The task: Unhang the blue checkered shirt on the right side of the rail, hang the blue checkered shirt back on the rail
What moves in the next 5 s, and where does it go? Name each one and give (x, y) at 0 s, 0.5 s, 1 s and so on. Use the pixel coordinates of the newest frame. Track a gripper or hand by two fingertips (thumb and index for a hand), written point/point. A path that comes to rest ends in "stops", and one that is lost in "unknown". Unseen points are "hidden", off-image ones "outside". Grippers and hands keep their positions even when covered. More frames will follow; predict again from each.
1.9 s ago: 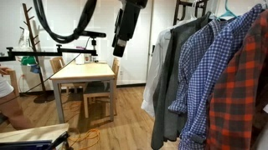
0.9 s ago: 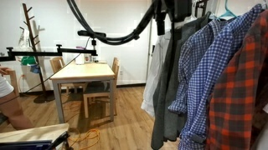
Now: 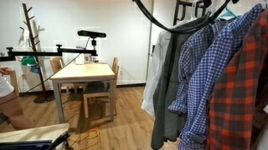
blue checkered shirt: (218, 77) (218, 77) (218, 77) (219, 77) (224, 78) (225, 79) (225, 79) (220, 79) (222, 80) (222, 79) (224, 79)
red plaid shirt: (241, 92) (241, 92) (241, 92) (244, 94) (253, 99) (258, 102) (258, 102) (252, 102) (255, 102) (258, 102) (259, 104)
black robot gripper: (235, 3)/(207, 7) outside outside (262, 0)/(240, 4) (265, 1)/(248, 5) (266, 1)/(254, 3) (265, 4)/(250, 7) (258, 8)/(237, 14) (257, 8)/(236, 15) (259, 7)/(244, 13) (264, 5)/(254, 10)

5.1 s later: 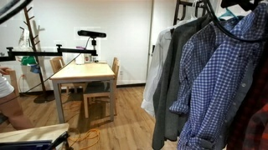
blue checkered shirt: (224, 79) (232, 77) (226, 78) (226, 77) (224, 70) (217, 64) (211, 71) (204, 82) (198, 87) (200, 86) (204, 83)
red plaid shirt: (259, 104) (262, 104) (259, 104) (259, 104) (256, 102) (249, 99) (247, 96) (247, 93) (246, 91) (249, 90) (252, 91)
black robot gripper: (265, 5)/(255, 9) (265, 6)/(260, 8) (265, 5)/(260, 7) (265, 4)/(260, 6) outside outside outside (251, 12)/(246, 13) (241, 20)/(236, 21) (243, 18)/(238, 19) (250, 12)/(245, 13)

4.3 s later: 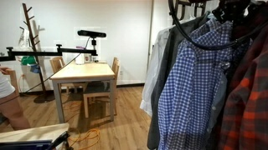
blue checkered shirt: (198, 87) (203, 84) (207, 80) (211, 77) (206, 78) (204, 77) (213, 71) (225, 80) (231, 85) (232, 86) (224, 89)
red plaid shirt: (248, 90) (251, 90) (254, 91) (256, 92) (253, 92) (251, 92) (248, 95) (249, 102) (252, 105) (253, 106) (248, 104)
black robot gripper: (241, 20)/(236, 21) (247, 14)/(242, 15) (254, 9)/(249, 9) (259, 3)/(254, 4) (254, 4)/(249, 5) (253, 1)/(248, 1) outside (266, 17)/(262, 18) (266, 15)/(265, 15) (266, 16)/(266, 17) (266, 25)/(266, 26)

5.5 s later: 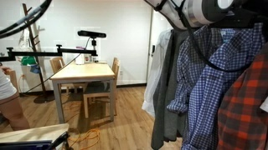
blue checkered shirt: (220, 87) (217, 79) (214, 71) (211, 74) (208, 79) (212, 78) (219, 78) (232, 78) (226, 79) (214, 81) (213, 80)
red plaid shirt: (246, 100) (243, 96) (239, 92) (237, 91) (235, 91) (233, 90) (246, 100) (255, 104) (251, 102) (242, 95) (240, 93)
black robot gripper: (266, 22)/(264, 23) (264, 13)/(259, 13) (260, 3)/(255, 3) (257, 9)/(250, 10) (254, 18)/(244, 18) (263, 15)/(240, 16) outside outside (266, 27)/(246, 26) (242, 59)/(207, 53) (222, 78)/(189, 68)
human hand: (6, 75)/(12, 71) (6, 75)/(12, 71) (6, 75)/(12, 71) (6, 75)/(12, 71) (6, 75)/(12, 71) (6, 75)/(12, 71) (6, 75)/(12, 71) (7, 75)/(13, 70) (26, 47)/(31, 45) (12, 35)/(8, 32) (16, 48)/(13, 49)

